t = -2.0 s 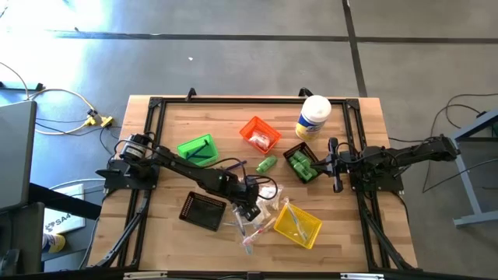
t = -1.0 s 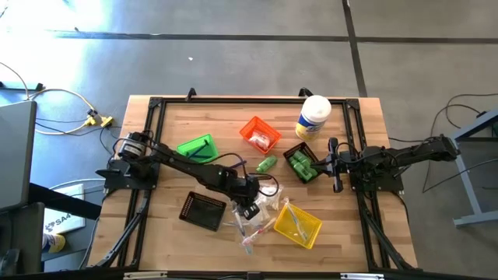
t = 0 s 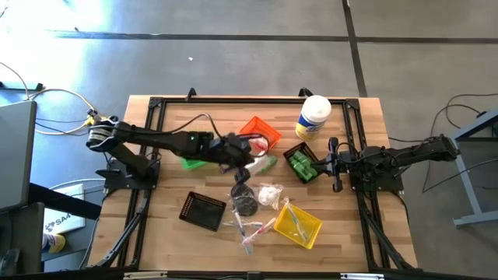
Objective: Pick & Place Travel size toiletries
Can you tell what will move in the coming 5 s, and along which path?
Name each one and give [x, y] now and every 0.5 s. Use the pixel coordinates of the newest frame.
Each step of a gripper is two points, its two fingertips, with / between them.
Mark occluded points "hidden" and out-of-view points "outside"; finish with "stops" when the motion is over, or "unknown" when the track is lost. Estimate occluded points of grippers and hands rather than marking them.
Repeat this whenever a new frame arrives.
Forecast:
clear bag of white cotton: [258, 164] [258, 145] [258, 135] [262, 135] [262, 134] [263, 133] [265, 130] [265, 127] stops
robot's left gripper: [254, 160]/[254, 160] [253, 138]/[253, 138] [255, 128]/[255, 128] [258, 129]/[258, 129] [260, 126]/[260, 126] [262, 121]/[262, 123] [261, 119]/[262, 126] [267, 137]/[269, 143] [271, 165]/[272, 172] [271, 170]/[272, 177] [270, 170]/[271, 177]

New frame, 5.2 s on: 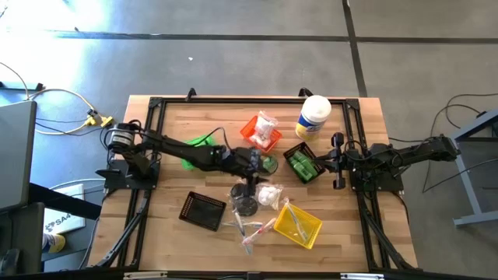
robot's left gripper: [269, 174]/[269, 181] [258, 180]/[257, 187] [241, 173]/[239, 181] [228, 171]/[226, 179] [220, 167]/[218, 176] [220, 168]/[218, 176] [220, 168]/[218, 176] [220, 168]/[218, 177] [220, 167]/[218, 175] [222, 159]/[222, 167] [227, 156]/[229, 162]
robot's right gripper: [313, 160]/[313, 160] [313, 160]/[313, 160] [316, 153]/[316, 152] [318, 148]/[318, 147] [307, 157]/[307, 157] [288, 162]/[288, 162] [273, 160]/[273, 160] [264, 163]/[264, 162] [257, 159]/[257, 159] [267, 163]/[267, 163] [279, 161]/[279, 161]

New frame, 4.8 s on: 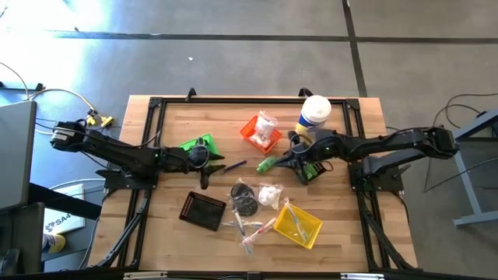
robot's left gripper: [225, 158]/[227, 166] [228, 150]/[230, 156] [232, 151]/[235, 156] [233, 156]/[236, 162] [236, 159]/[239, 165] [238, 159]/[241, 165] [234, 160]/[236, 165] [232, 160]/[235, 166] [233, 161]/[235, 166] [235, 163]/[235, 164] [237, 159]/[237, 161]
robot's right gripper: [275, 164]/[275, 164] [285, 159]/[285, 158] [300, 155]/[299, 154] [307, 152]/[307, 151] stops

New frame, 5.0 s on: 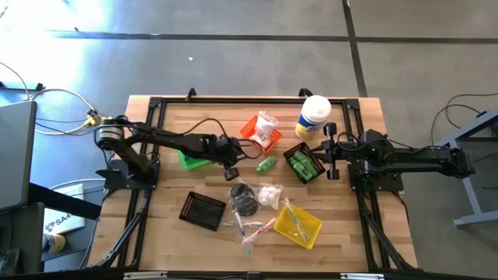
blue disposable razor: [235, 159] [219, 152] [204, 154] [200, 155] [199, 155] hidden hidden hidden [199, 155] stops
robot's left gripper: [237, 159]/[237, 161] [218, 153]/[219, 154] [201, 153]/[202, 153] [197, 151]/[199, 152] [200, 146]/[204, 151] [222, 152]/[222, 153] [226, 169]/[226, 170] [228, 170]/[228, 170] [238, 175]/[238, 175] [251, 190]/[252, 191] [239, 198]/[239, 199]
robot's right gripper: [307, 152]/[307, 152] [307, 152]/[307, 152] [306, 153]/[306, 152] [306, 153]/[306, 152] [306, 153]/[306, 152] [306, 153]/[306, 152] [305, 153]/[305, 153] [301, 148]/[301, 148] [301, 152]/[301, 151] [302, 159]/[302, 159] [301, 161]/[301, 160]

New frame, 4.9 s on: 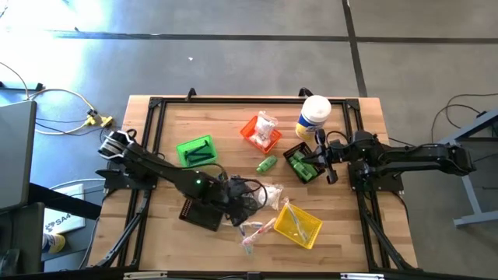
robot's left gripper: [243, 198]/[244, 199] [238, 206]/[239, 207] [235, 200]/[242, 211] [238, 195]/[247, 207] [240, 198]/[248, 210] [240, 199]/[248, 211] [242, 205]/[244, 208] [243, 206]/[244, 207] [247, 204]/[247, 205] stops

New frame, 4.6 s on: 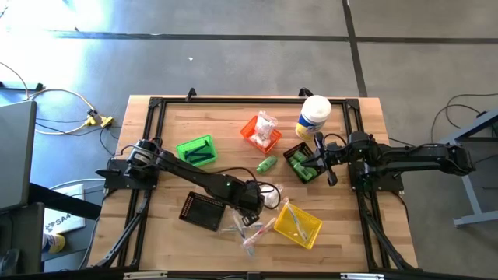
clear bag of black round pads: [245, 199] [244, 197] [243, 195] [242, 192] stops
robot's left gripper: [247, 203]/[247, 203] [247, 203]/[247, 203] [243, 197]/[243, 197] [240, 195]/[240, 195] [227, 196]/[227, 196] [224, 192]/[224, 192] [234, 191]/[235, 194] [235, 183]/[238, 195] [243, 181]/[246, 193] [247, 184]/[249, 196] [248, 184]/[249, 196]

